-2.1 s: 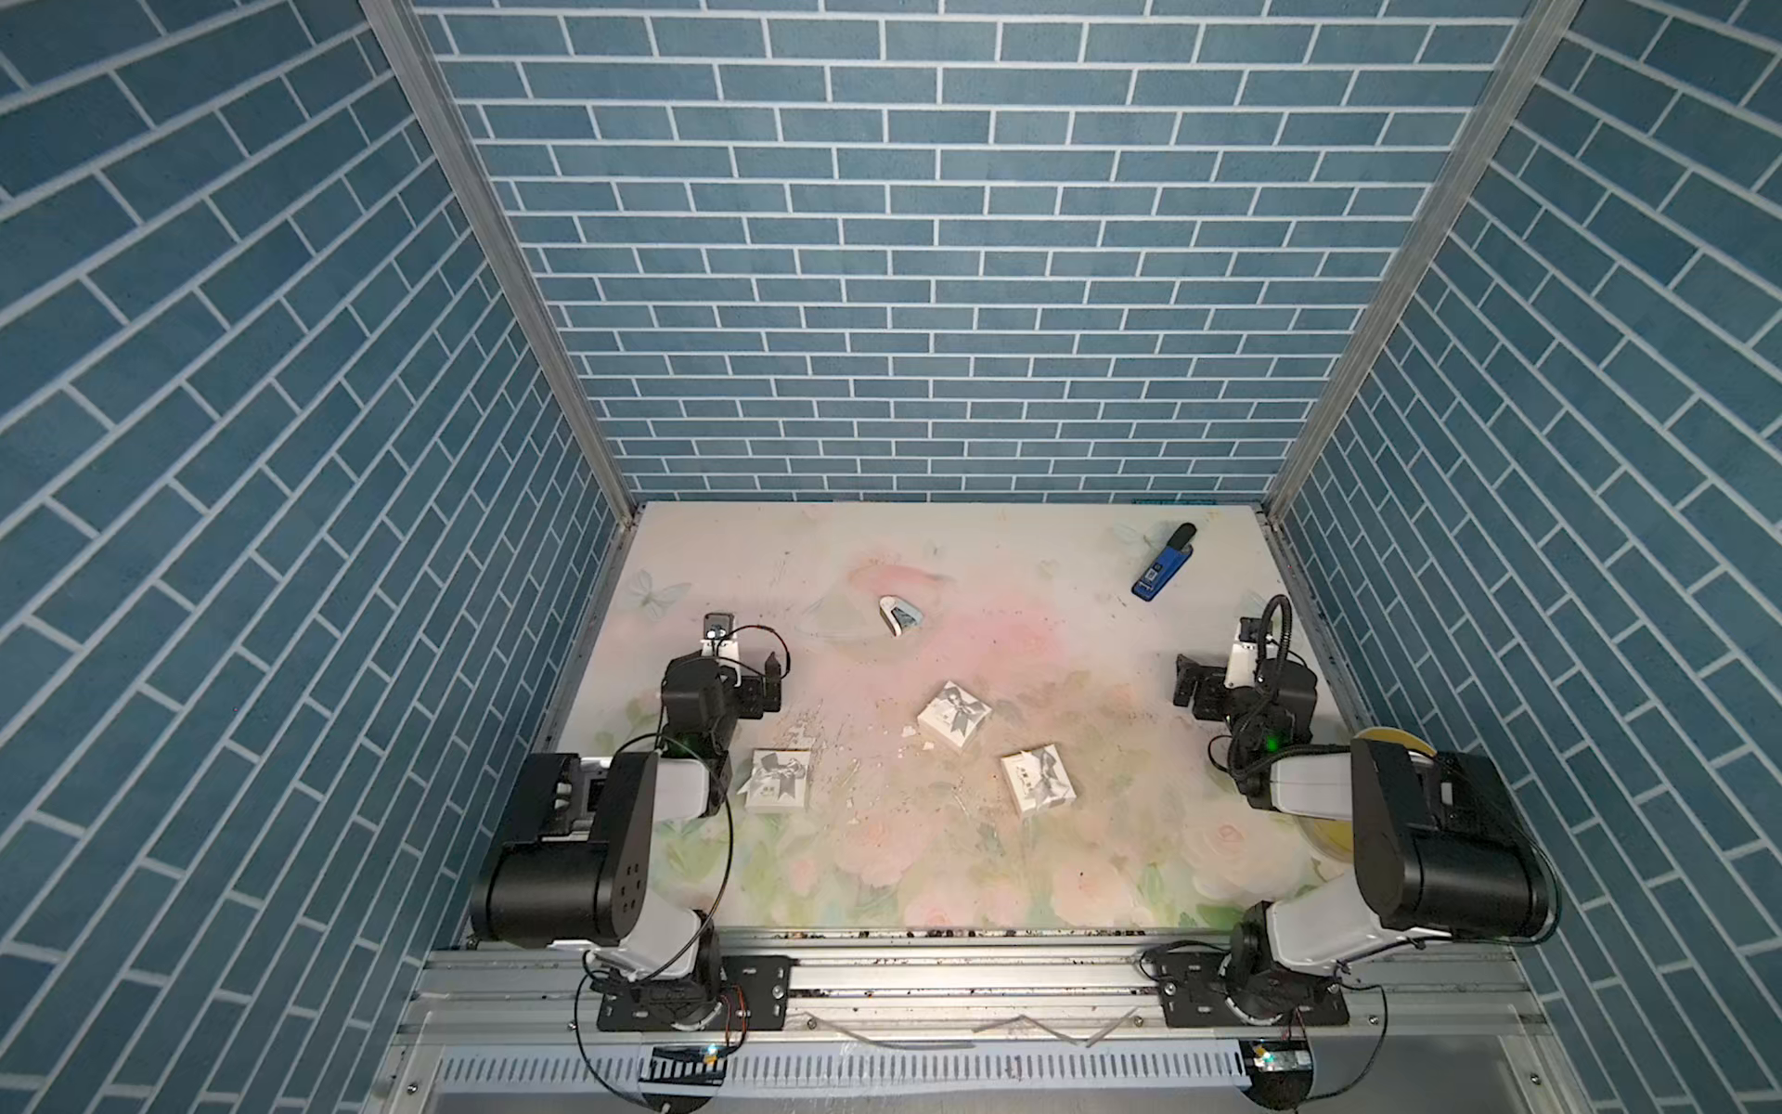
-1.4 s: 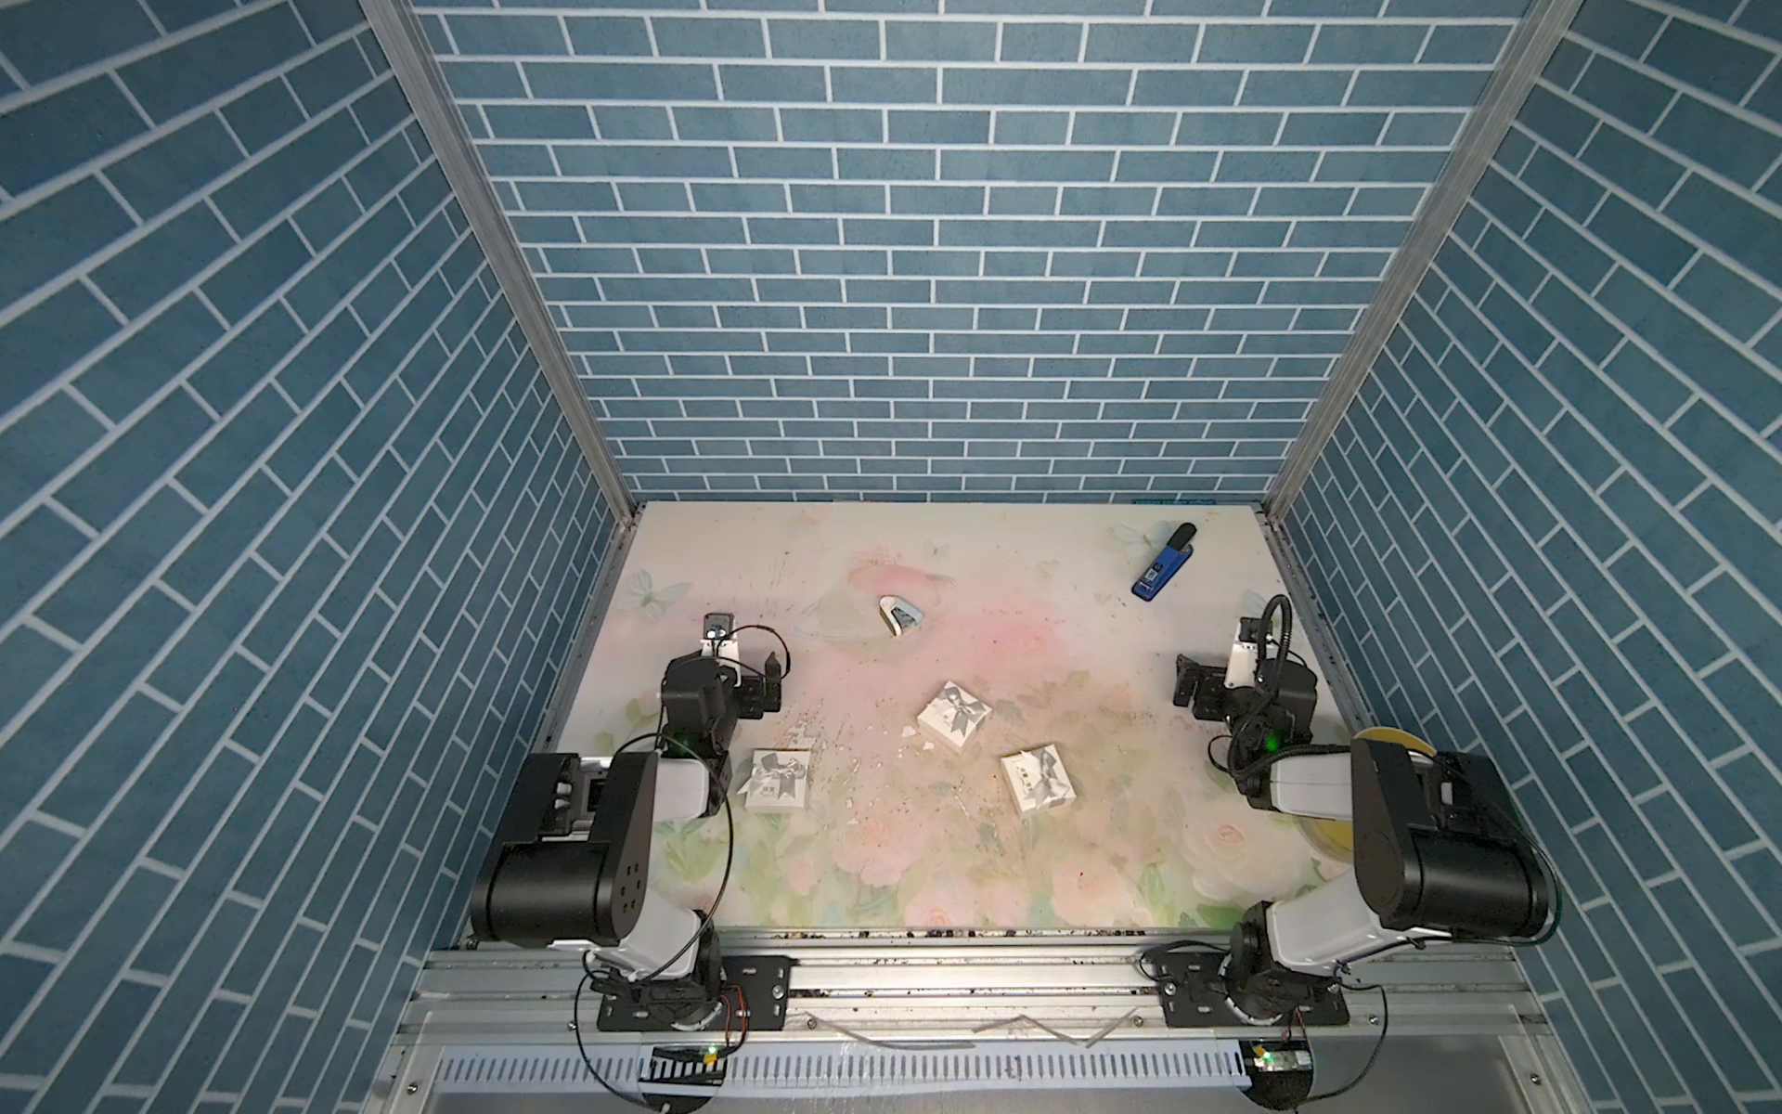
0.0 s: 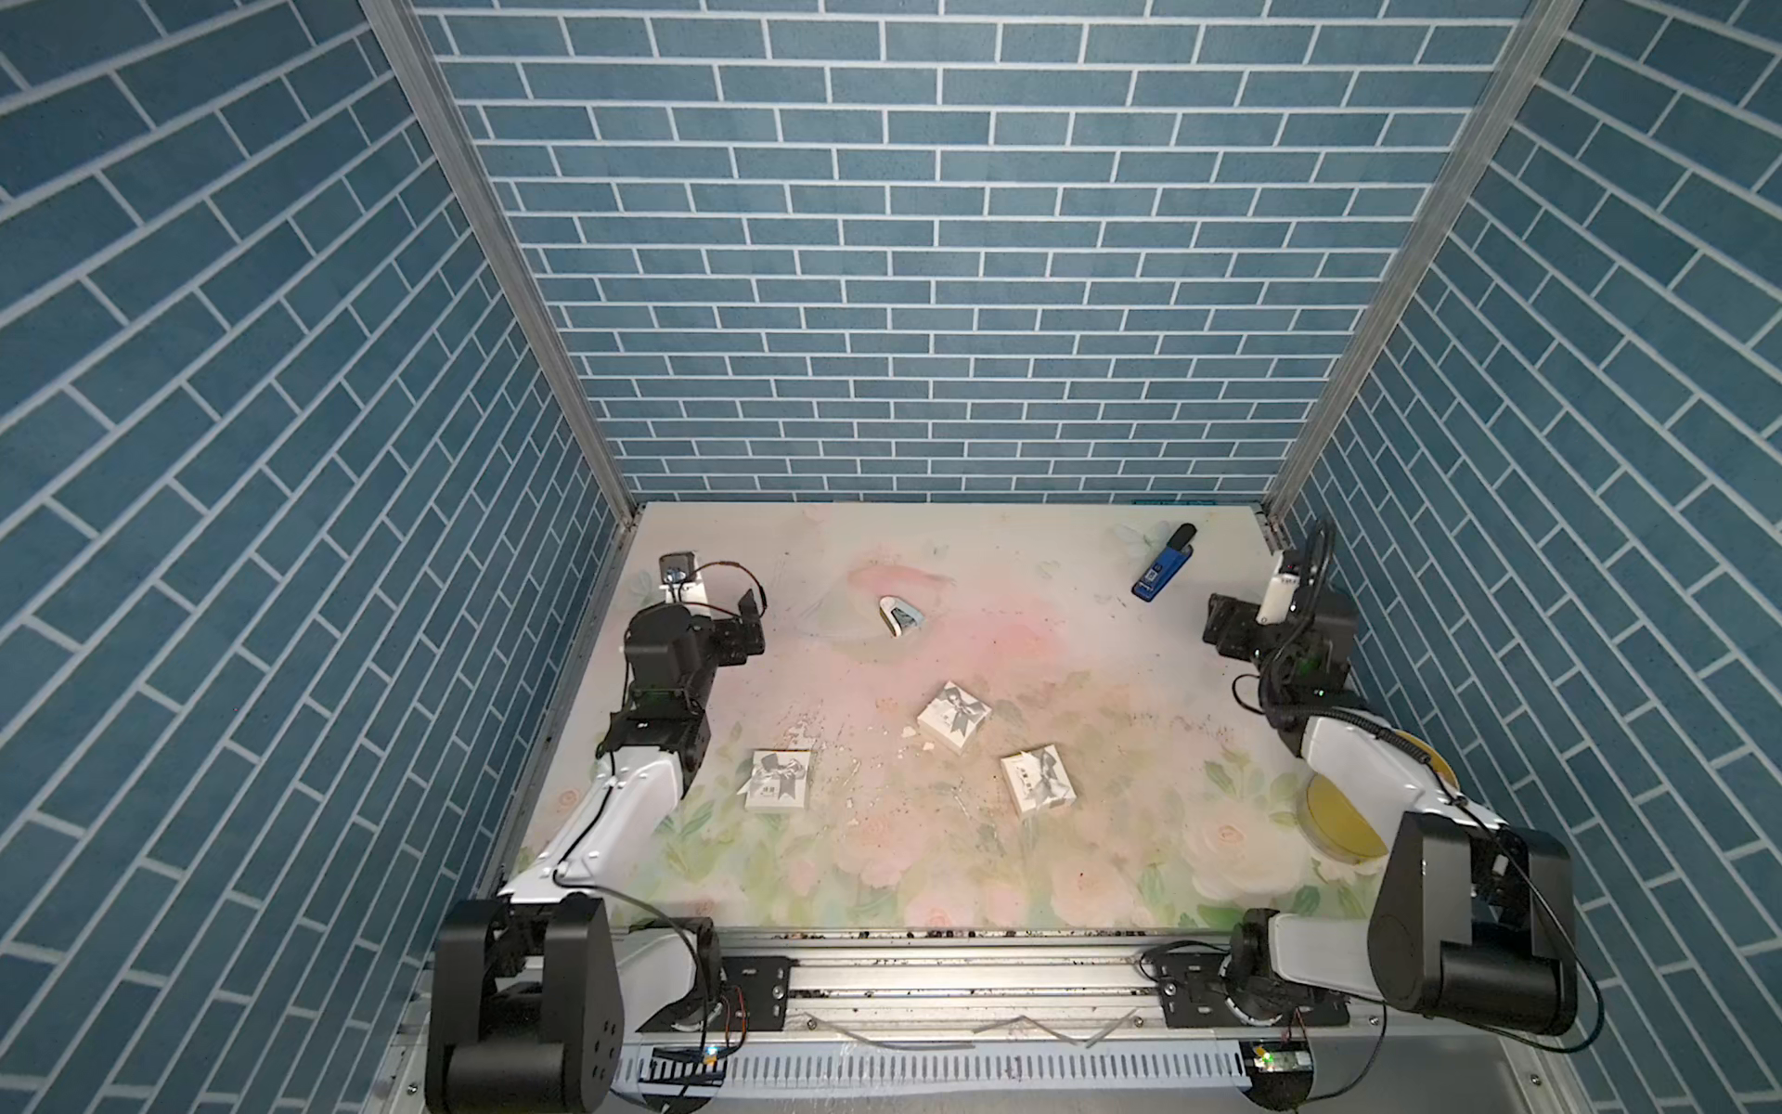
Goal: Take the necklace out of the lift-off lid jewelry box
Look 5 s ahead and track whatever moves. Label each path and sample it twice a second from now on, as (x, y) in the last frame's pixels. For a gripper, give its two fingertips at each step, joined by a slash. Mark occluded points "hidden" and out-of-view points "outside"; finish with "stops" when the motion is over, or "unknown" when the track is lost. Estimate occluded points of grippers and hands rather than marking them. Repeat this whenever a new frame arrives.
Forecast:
robot's left gripper: (681, 598)/(749, 593) (871, 692)/(906, 699) (989, 725)/(1017, 737) (998, 742)/(1017, 748) (985, 767)/(1003, 771) (993, 776)/(1014, 781) (924, 752)/(969, 771) (902, 763)/(948, 784) (892, 771)/(940, 794) (889, 762)/(946, 803) (938, 763)/(974, 827)
robot's right gripper: (1211, 597)/(1266, 610) (1122, 715)/(1166, 730) (1102, 806)/(1141, 826) (1048, 803)/(1077, 819) (1036, 761)/(1066, 776) (1041, 738)/(1088, 752) (1026, 778)/(1093, 783) (1007, 766)/(1074, 770) (1005, 773)/(1063, 775) (1014, 783)/(1069, 779) (1010, 766)/(1064, 760)

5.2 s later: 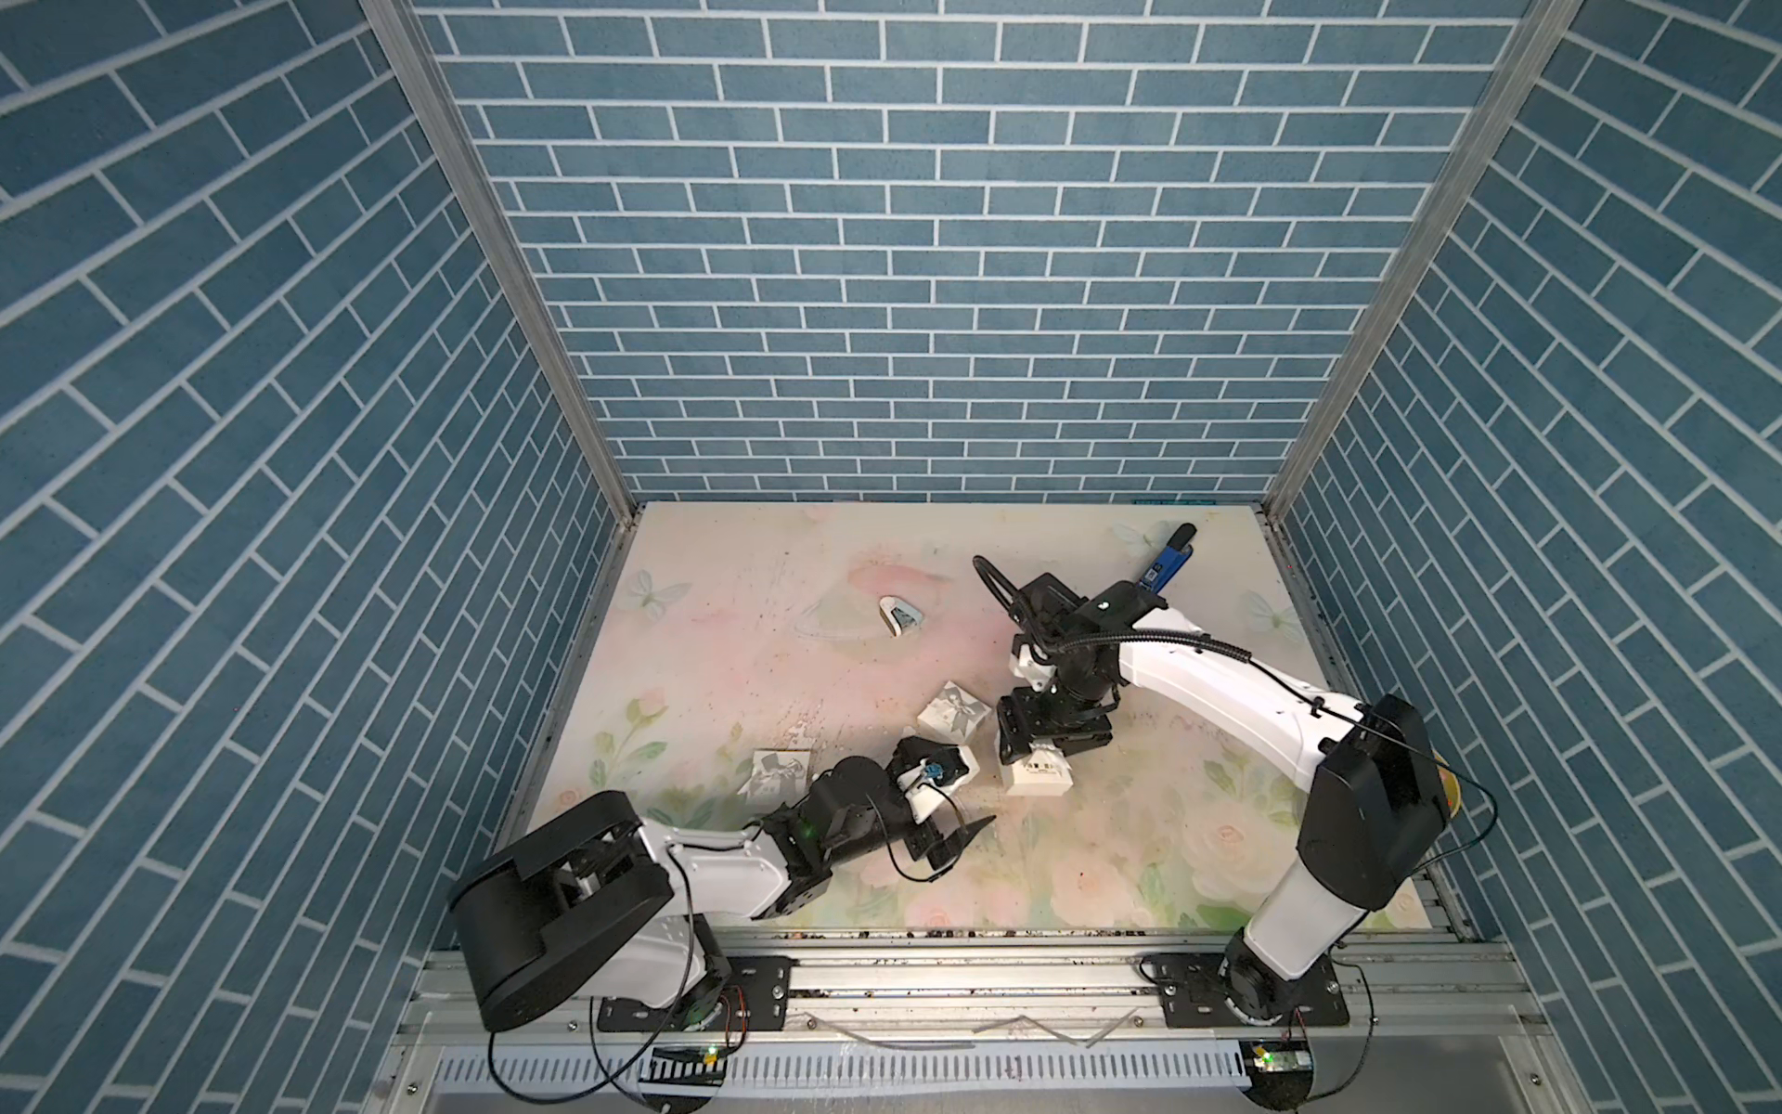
white box lid with silver bow: (1039, 766) (1039, 767) (1039, 769) (1037, 766) (1035, 761) (1030, 754) (1036, 748) (1078, 729) (1119, 710) (1144, 699) (1144, 699)
white square box base: (1039, 774) (1039, 776) (1039, 777) (1037, 774) (1034, 770) (1026, 764) (1020, 765) (1010, 761) (1000, 757) (1003, 746) (1029, 720)
robot's left gripper: (960, 752)/(993, 818) (986, 746)/(1016, 813) (998, 749)/(1026, 813) (1003, 749)/(1025, 800) (999, 742)/(1023, 793) (992, 736)/(1017, 786) (983, 743)/(1009, 793) (974, 749)/(1001, 798) (973, 739)/(999, 791) (969, 739)/(995, 791) (1005, 690)/(1031, 744)
robot's right gripper: (1005, 759)/(1058, 754) (1004, 764)/(1054, 759) (1004, 764)/(1053, 758) (1003, 763)/(1051, 755) (998, 763)/(1056, 755) (993, 762)/(1042, 758) (997, 756)/(1044, 753) (1027, 734)/(1075, 736) (1111, 719)/(1161, 727) (1116, 693)/(1172, 700) (1074, 687)/(1109, 693)

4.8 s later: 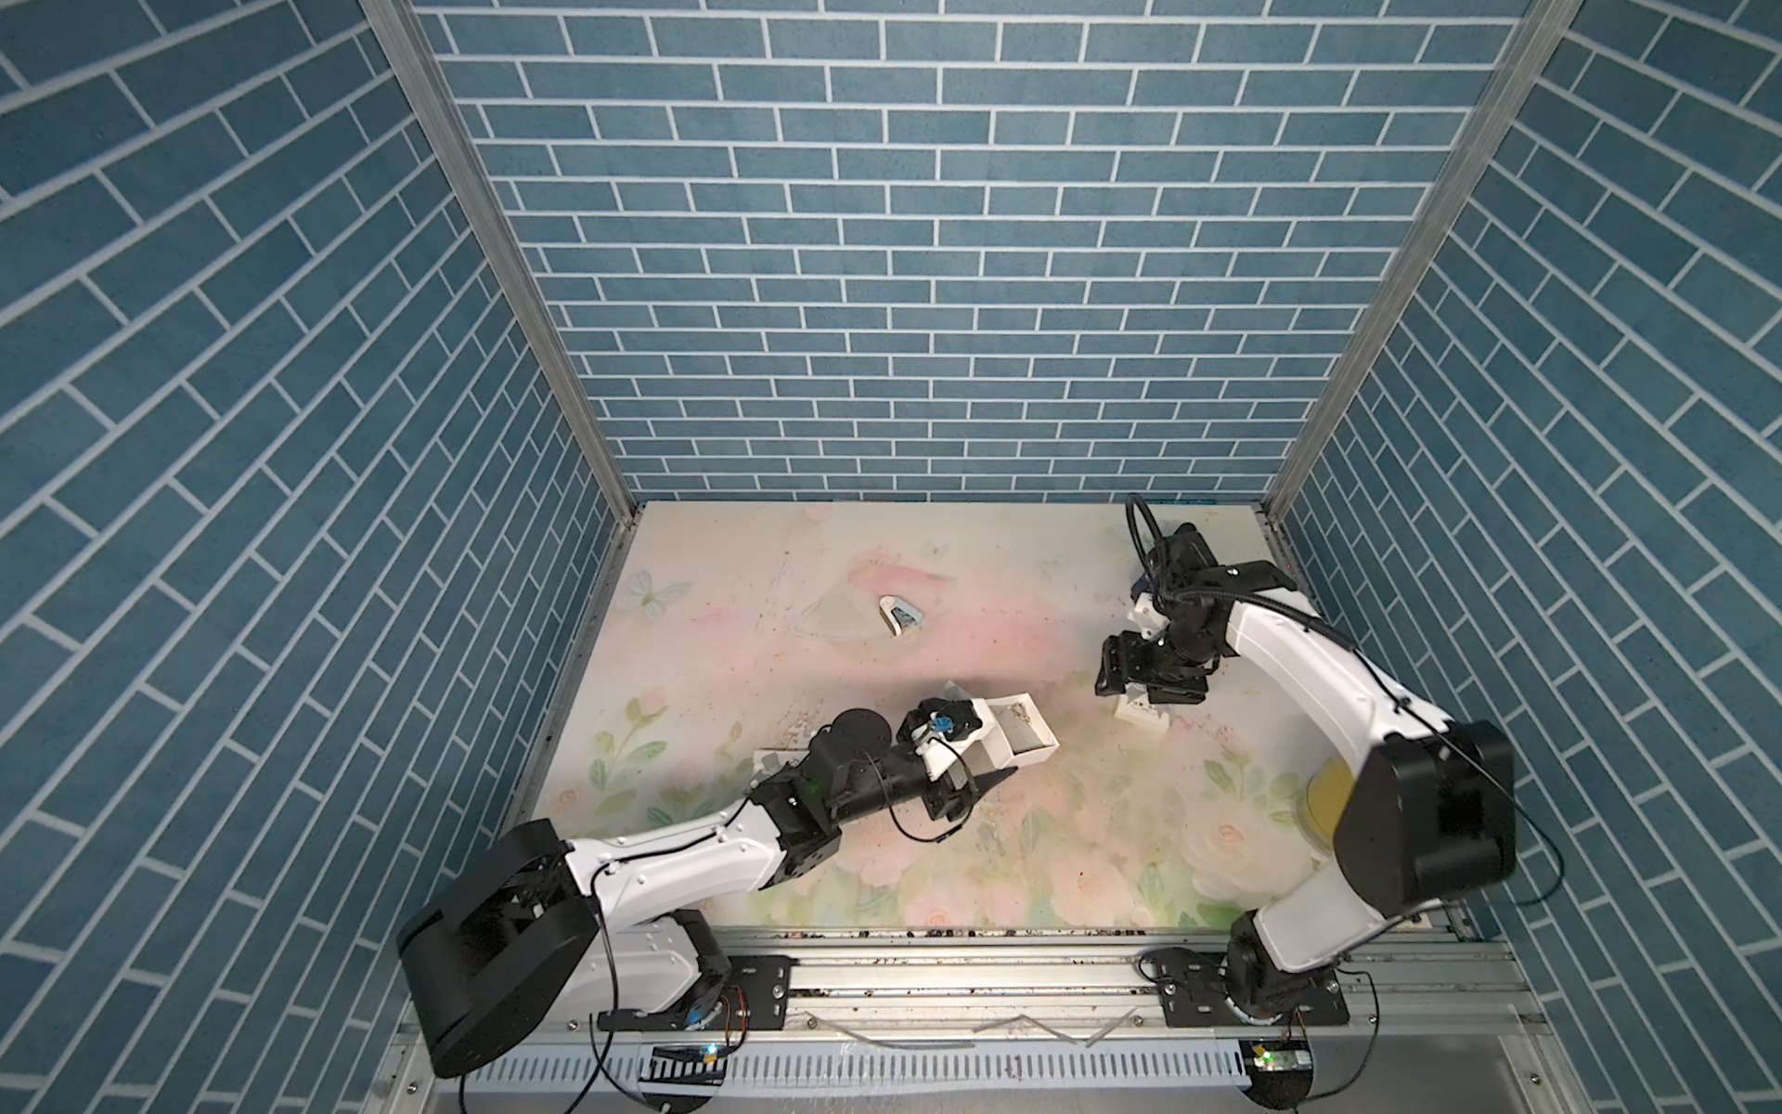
white square box base: (1016, 732) (1041, 709) (1037, 716) (1039, 734) (1066, 771) (1072, 797) stops
gray foam insert pad: (1019, 727) (1044, 705) (1042, 710) (1042, 729) (1072, 766) (1072, 794) stops
thin silver necklace: (1019, 721) (1046, 700) (1043, 705) (1044, 724) (1072, 763) (1072, 791) hidden hidden hidden hidden hidden
robot's left gripper: (987, 713)/(1013, 767) (1014, 693)/(1038, 747) (1014, 698)/(1038, 752) (1003, 712)/(1031, 772) (978, 745)/(1012, 812) (978, 792)/(1014, 854) (982, 781)/(1016, 834) (1008, 772)/(1035, 818) stops
robot's right gripper: (1097, 691)/(1146, 699) (1074, 707)/(1096, 712) (1067, 727)/(1080, 730) (1069, 742)/(1070, 742) (1101, 783)/(1102, 783) (1102, 807)/(1111, 806) (1096, 789)/(1119, 787) (1076, 805)/(1100, 801) (1060, 805)/(1097, 800) (1061, 808)/(1078, 806) (1067, 808)/(1069, 808)

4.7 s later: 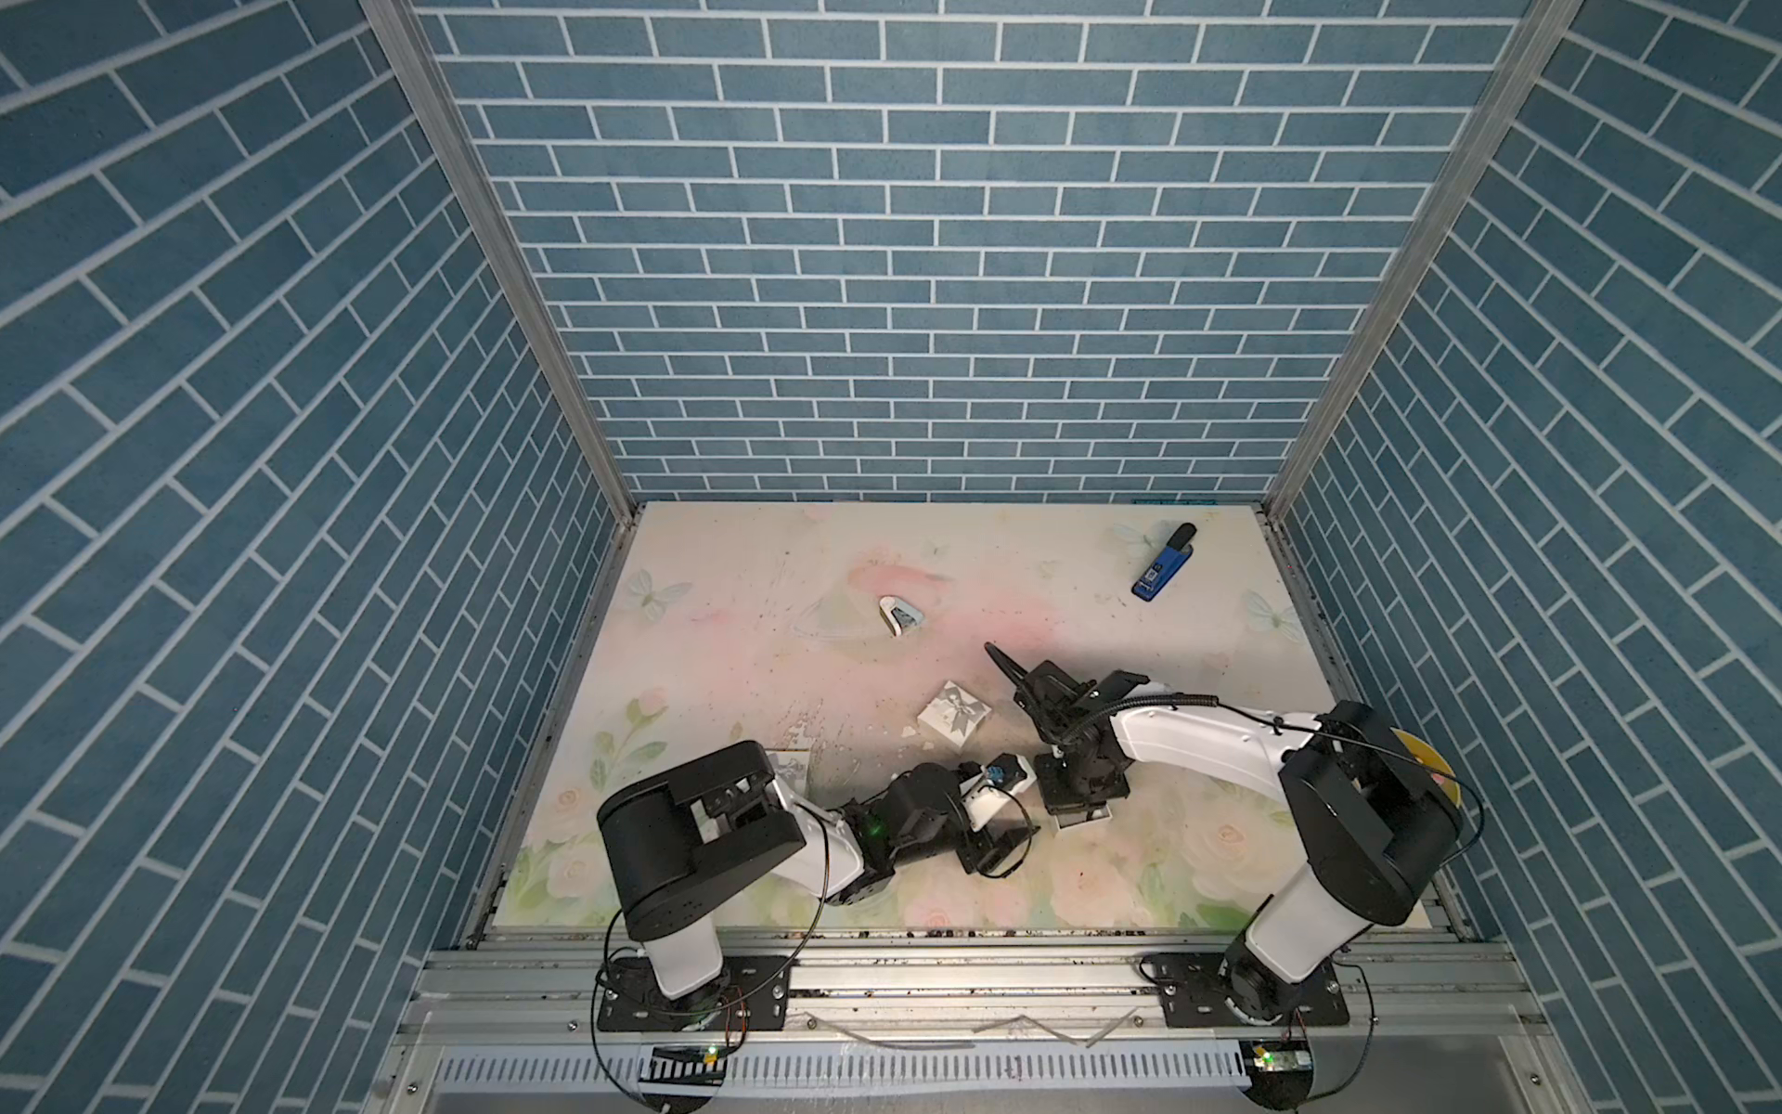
gray foam insert pad: (1075, 791) (1076, 789) (1077, 787) (1077, 779) (1073, 750) (1069, 739) stops
robot's left gripper: (1011, 783)/(1036, 829) (1012, 782)/(1038, 828) (1012, 783)/(1037, 828) (1003, 752)/(1035, 796) (999, 738)/(1037, 771) (1025, 725)/(1053, 736) (1050, 731)/(1070, 736) (1056, 731)/(1072, 736) (1058, 741)/(1073, 745) (1066, 741)/(1066, 741) (1051, 745)/(1051, 746)
robot's right gripper: (1065, 808)/(1069, 808) (1071, 808)/(1073, 808) (1079, 804)/(1081, 804) (1078, 781)/(1079, 781) (1071, 741)/(1073, 741) (1075, 733)/(1078, 733) stops

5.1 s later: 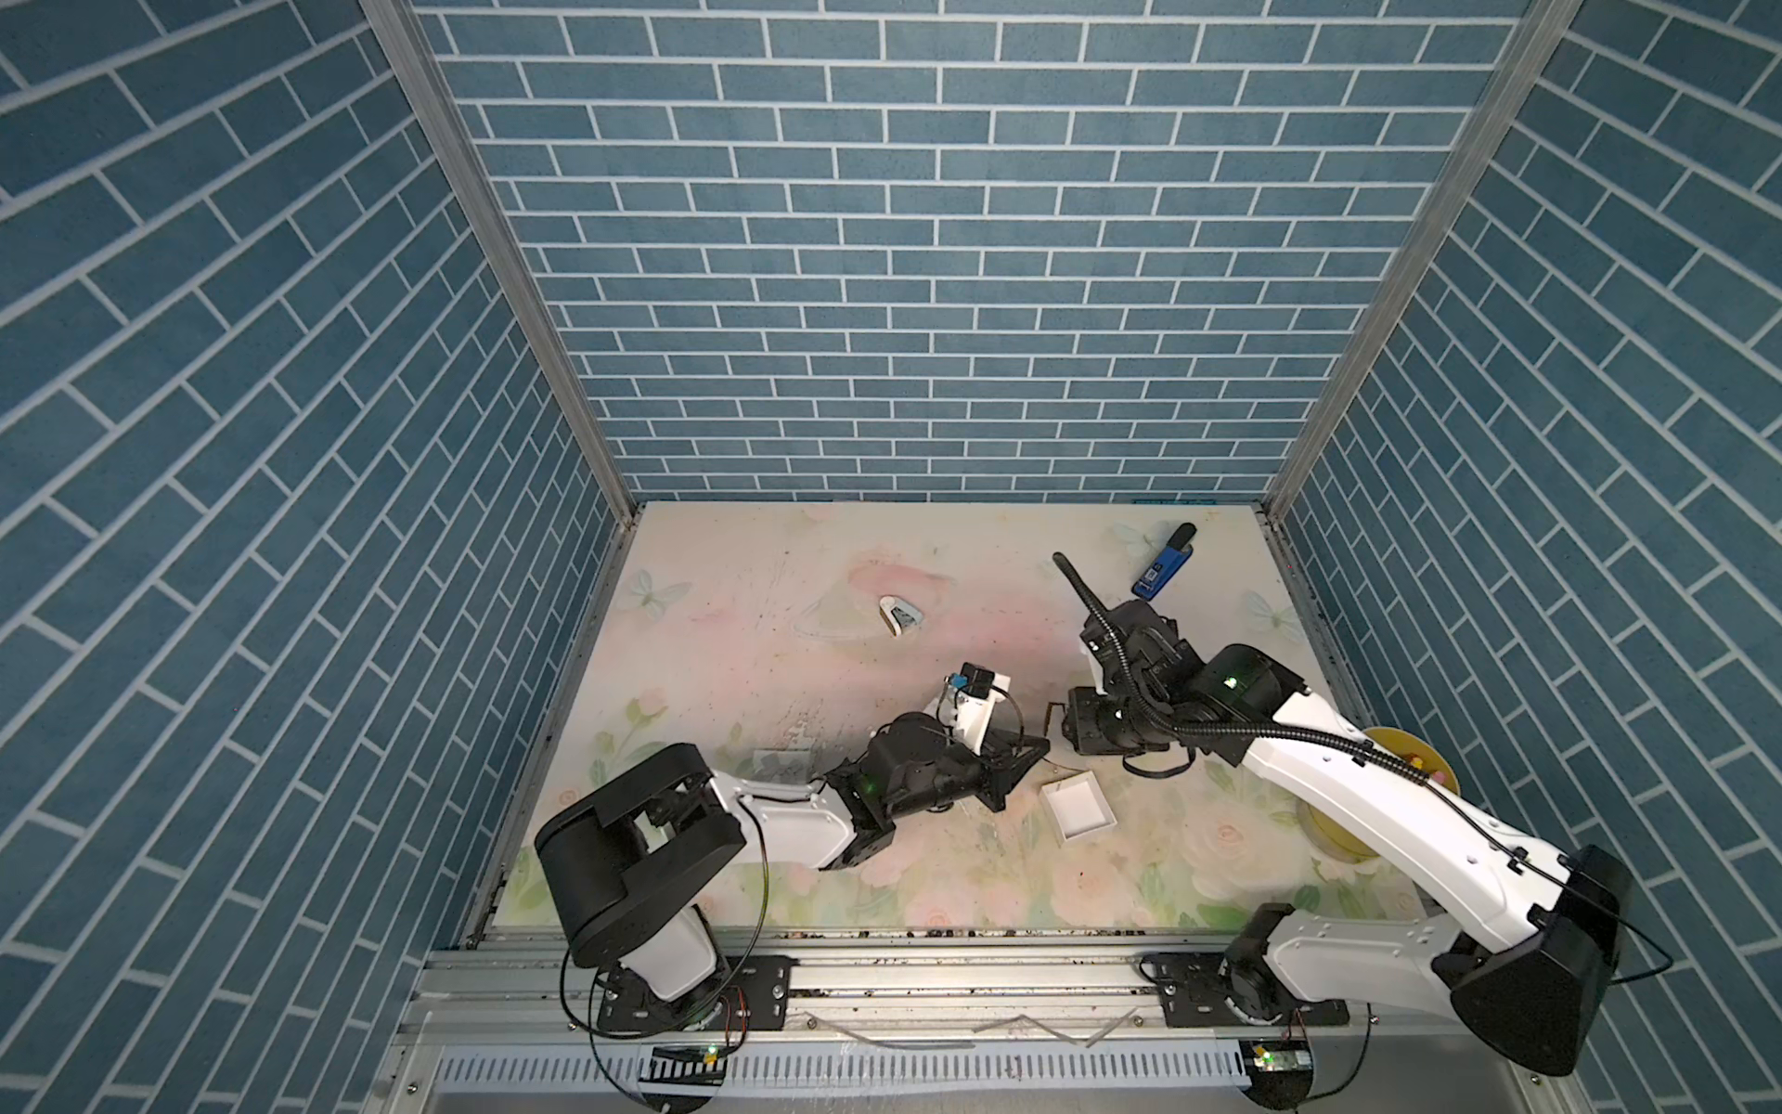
gray foam insert pad: (1061, 730) (1055, 730) (1058, 705) (1056, 685) (1058, 685) (1058, 685) (1058, 686) (1058, 688) (1052, 691) (1050, 705) (1048, 720)
thin silver necklace: hidden (1061, 727) (1063, 699) (1061, 677) (1064, 677) (1064, 677) (1064, 677) (1066, 680) (1072, 680) (1089, 671) (1082, 662)
robot's left gripper: (1047, 745)/(1047, 745) (1038, 744)/(1038, 744) (1030, 721)/(1030, 722) (1028, 695)/(1028, 695) (1031, 696)/(1032, 696) (1030, 697)/(1030, 697) (1030, 697)/(1030, 698) (1030, 698)/(1030, 698) (1025, 701)/(1025, 702) (1021, 713)/(1021, 713) (1017, 731)/(1017, 731)
robot's right gripper: (1064, 729)/(1085, 729) (1085, 722)/(1109, 721) (1117, 731)/(1141, 725) (1091, 733)/(1113, 717) (1061, 723)/(1079, 705) (1069, 711)/(1081, 699) (1067, 708)/(1076, 699) (1071, 701)/(1071, 700) (1104, 688)/(1105, 687) (1124, 651)/(1126, 650) (1116, 625)/(1118, 624)

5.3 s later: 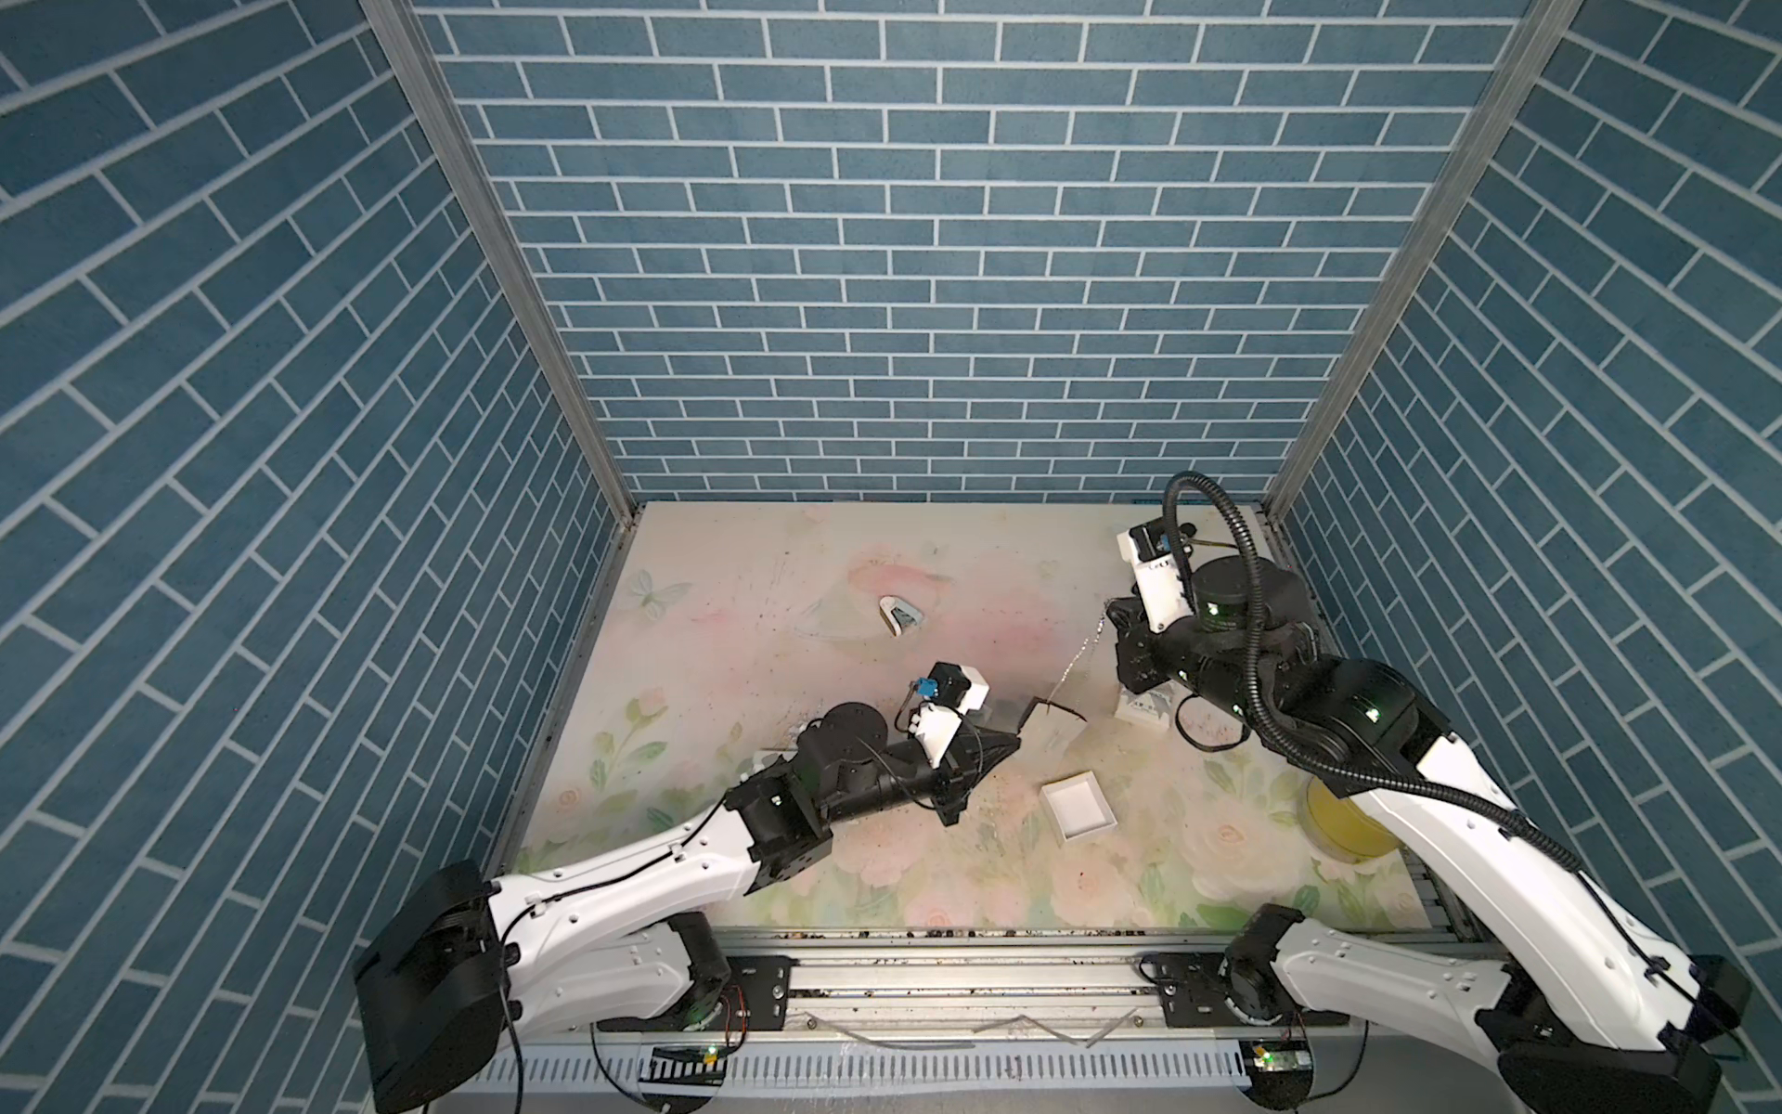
gray foam insert pad: (1047, 730) (1036, 752) (952, 721) (915, 719) (915, 722) (949, 723) (975, 719) (987, 706) (1006, 677) (1014, 667) (1016, 663)
thin silver necklace: (1078, 657) (1080, 649) (1013, 649) (978, 621) (978, 615) (1016, 633) (1035, 635) stops
robot's left gripper: (1019, 743)/(1019, 743) (1008, 765)/(1008, 766) (931, 742)/(931, 742) (885, 741)/(886, 741) (890, 751)/(890, 751) (940, 745)/(940, 745) (960, 739)/(961, 739) (965, 723)/(965, 723) (986, 694)/(986, 694) (1007, 684)/(1007, 684) (1004, 681)/(1004, 681)
robot's right gripper: (1110, 605)/(1112, 604) (1110, 583)/(1112, 583) (1050, 580)/(1051, 580) (980, 566)/(982, 565) (1006, 582)/(1007, 582) (1077, 626)/(1078, 626) (1102, 628)/(1124, 629) (1116, 626)/(1144, 629) (1053, 692)/(1080, 689) (1048, 675)/(1075, 676) (1019, 652)/(1036, 653)

